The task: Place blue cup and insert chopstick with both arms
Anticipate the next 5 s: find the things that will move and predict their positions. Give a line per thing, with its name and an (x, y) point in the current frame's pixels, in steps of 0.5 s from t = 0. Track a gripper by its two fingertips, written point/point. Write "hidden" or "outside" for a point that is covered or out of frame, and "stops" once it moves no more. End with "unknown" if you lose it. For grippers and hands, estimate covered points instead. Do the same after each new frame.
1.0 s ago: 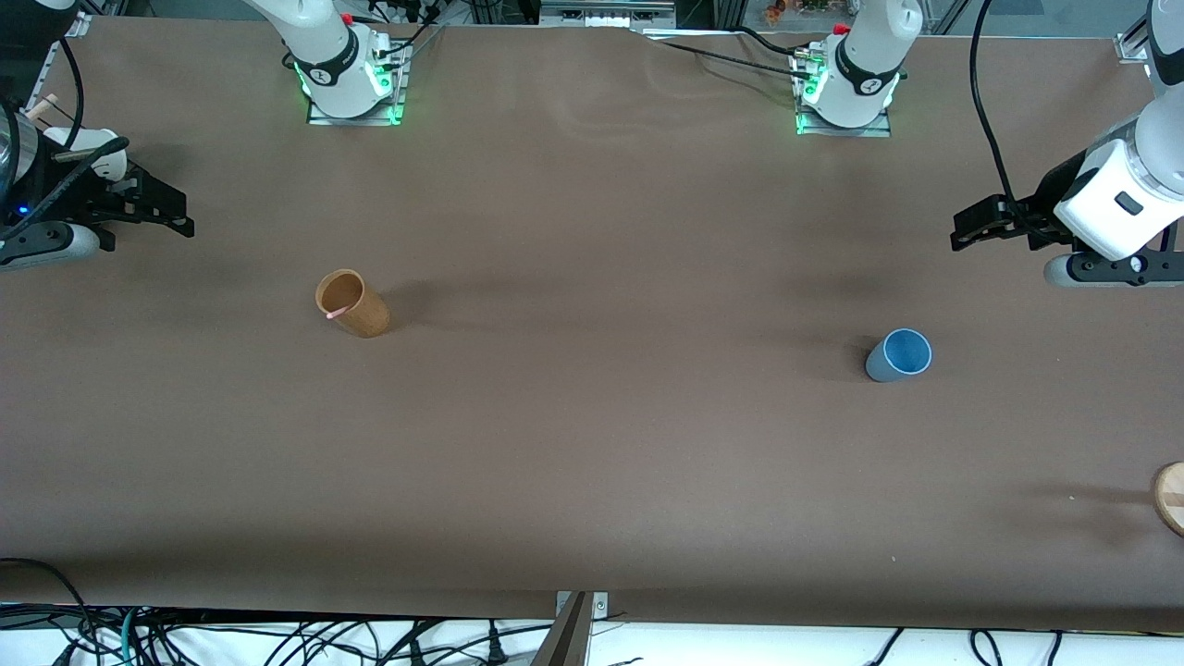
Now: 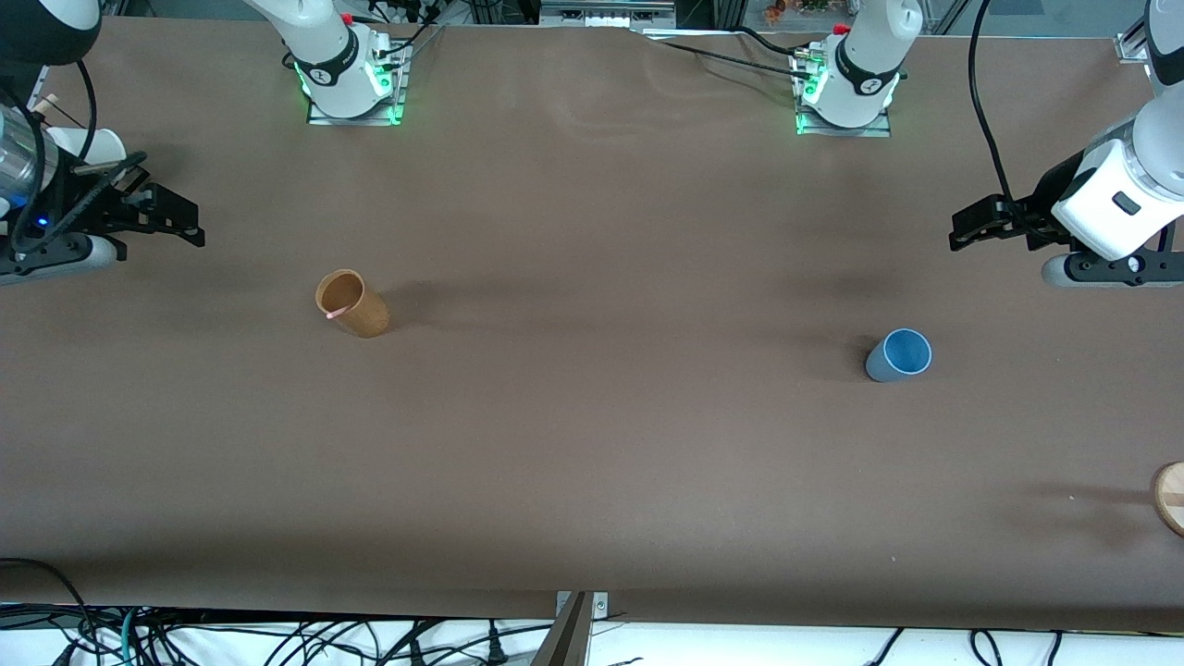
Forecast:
blue cup: (899, 355) (899, 355) (899, 355) (899, 355) (899, 355) (899, 355) (897, 355) (881, 357) (766, 349) (625, 311) hidden
pink chopstick: (340, 311) (340, 311) (340, 311) (340, 311) (340, 311) (340, 311) (340, 311) hidden (340, 313) (316, 298) (284, 263)
robot's left gripper: (954, 242)/(1025, 242) (949, 277)/(1018, 275) (944, 326)/(1009, 323) (925, 353)/(982, 355) (925, 354)/(979, 358) (908, 352)/(959, 356) (916, 351)/(943, 353) (916, 354)/(920, 354) (791, 354)/(795, 355) (641, 297)/(644, 297) (599, 284)/(602, 284)
robot's right gripper: (128, 253)/(200, 241) (139, 256)/(209, 243) (145, 256)/(214, 243) (208, 273)/(271, 257) (265, 300)/(323, 283) (296, 312)/(350, 293) (305, 320)/(354, 303) (321, 320)/(349, 310) (333, 317)/(337, 315) (303, 304)/(308, 302) (270, 266)/(276, 264)

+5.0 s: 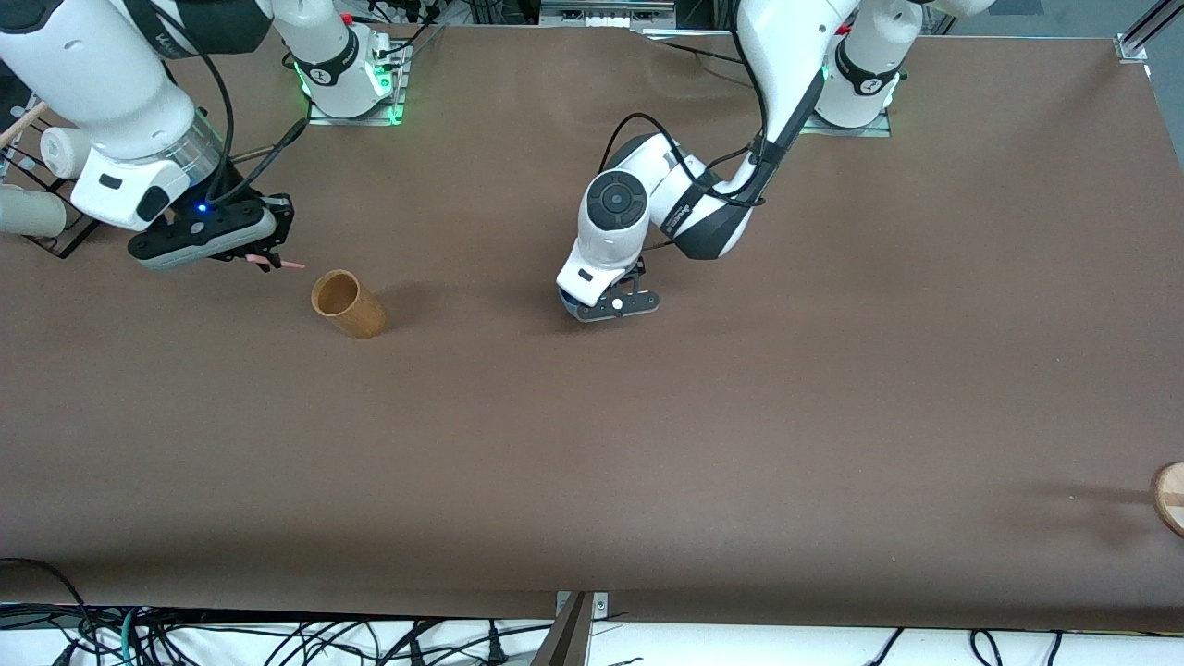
pink chopstick: (279, 263) (342, 261) (418, 266) (470, 270) hidden hidden (574, 307) stops
robot's left gripper: (600, 284)/(603, 284) (585, 294)/(614, 290) (668, 315)/(727, 318) (854, 328)/(926, 332) (968, 270)/(1044, 285) (984, 250)/(1063, 261) (975, 240)/(1052, 247) (960, 242)/(1035, 250) stops
robot's right gripper: (268, 267)/(274, 266) (336, 266)/(342, 264) (400, 268)/(405, 267) (512, 281)/(517, 281) (565, 295)/(570, 295) (568, 285)/(575, 286) (532, 278)/(575, 282) (369, 270)/(436, 273) (197, 253)/(269, 240) (163, 234)/(237, 221) (154, 235)/(228, 223)

